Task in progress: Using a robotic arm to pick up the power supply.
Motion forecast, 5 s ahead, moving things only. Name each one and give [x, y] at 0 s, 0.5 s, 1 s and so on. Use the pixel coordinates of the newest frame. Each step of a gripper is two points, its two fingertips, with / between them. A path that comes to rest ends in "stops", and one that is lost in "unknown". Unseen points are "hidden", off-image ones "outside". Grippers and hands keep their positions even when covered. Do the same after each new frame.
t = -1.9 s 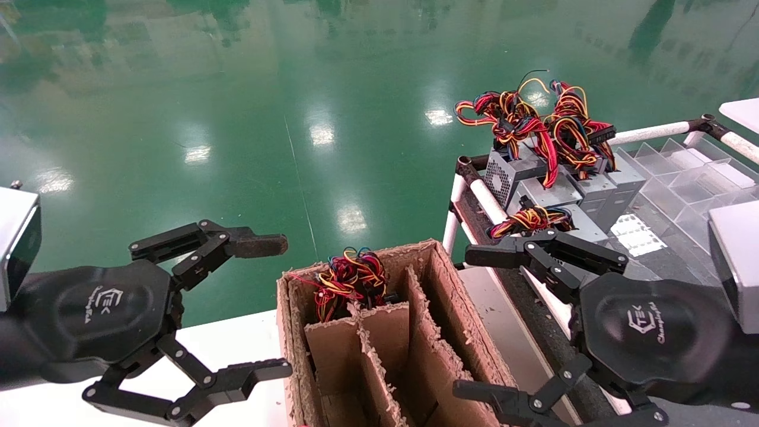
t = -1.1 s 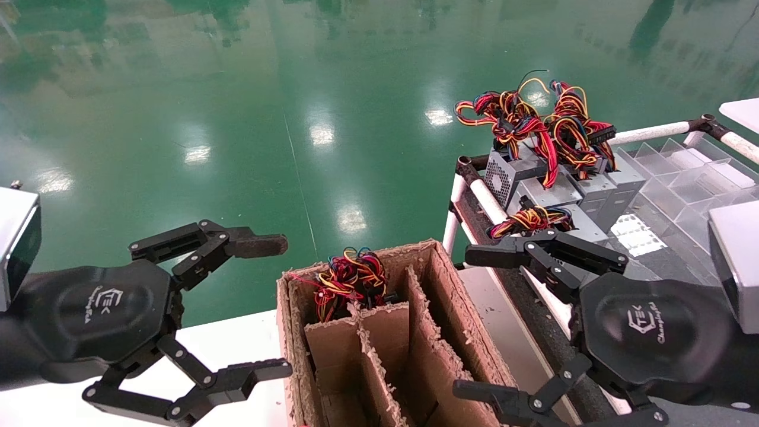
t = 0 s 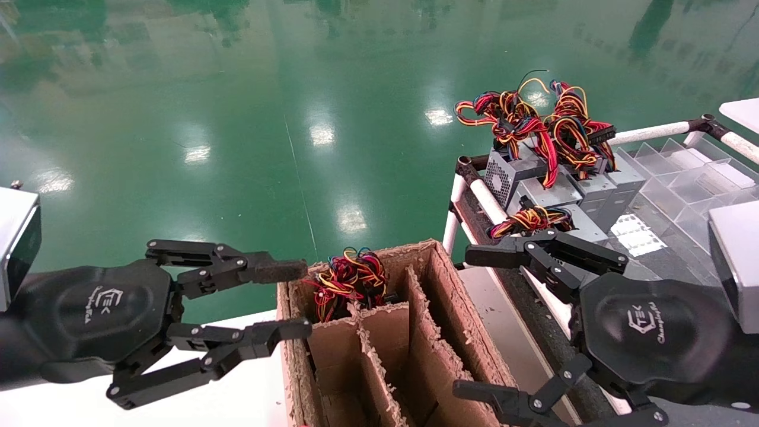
robot's left gripper: [304, 335]/[304, 264] [311, 308]/[310, 285] [311, 300]/[311, 293] [310, 311]/[310, 283] [302, 340]/[302, 260] [289, 363]/[290, 245] [285, 369]/[287, 242] stops
robot's right gripper: [458, 387]/[465, 280] [458, 387]/[465, 280] [458, 387]/[465, 280] [458, 387]/[465, 280] [447, 400]/[456, 302] outside/[385, 389] outside outside outside outside [322, 417]/[325, 406]

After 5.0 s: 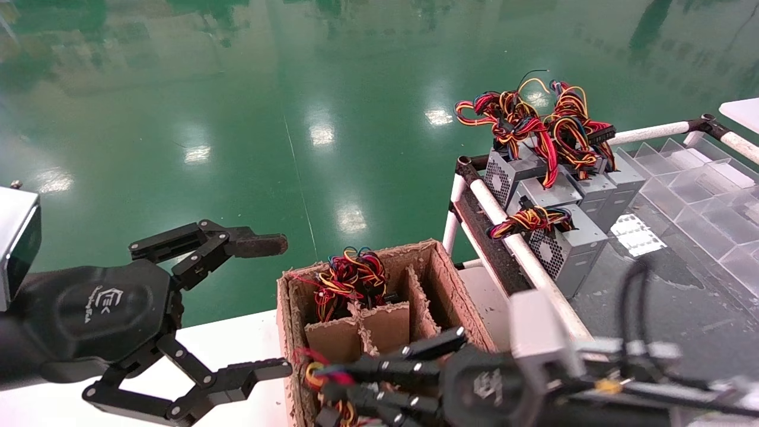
grey power supply with colored cables: [336, 410] [394, 329] [472, 247] [594, 238] [659, 265] [672, 250] [645, 234] [613, 223] [608, 227] [602, 233] [599, 237]
robot's right gripper: [322, 417]/[325, 406] [373, 302]/[376, 290] [516, 143]/[518, 135] [663, 126]/[666, 120] [756, 144]/outside [748, 147]/[752, 142] [685, 135]/[690, 131] [630, 141]/[634, 137] [614, 144]/[618, 140] [610, 145]/[616, 139] [618, 118]/[636, 100]

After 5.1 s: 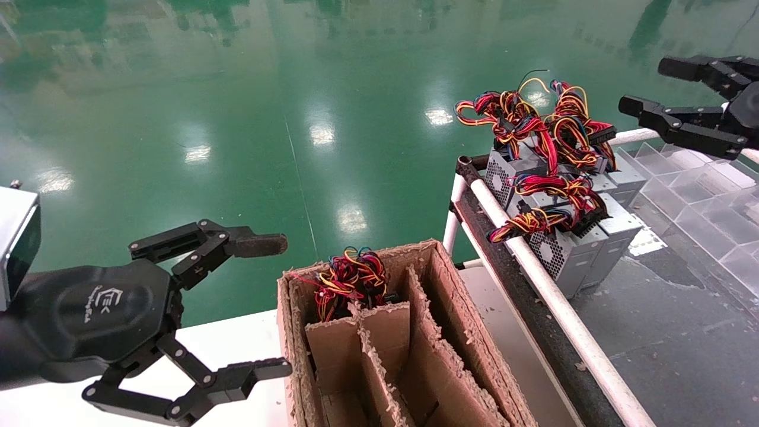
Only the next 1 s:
robot's right gripper: [619, 112]/[640, 90] [592, 134]/[622, 94] [552, 180]/[578, 127]

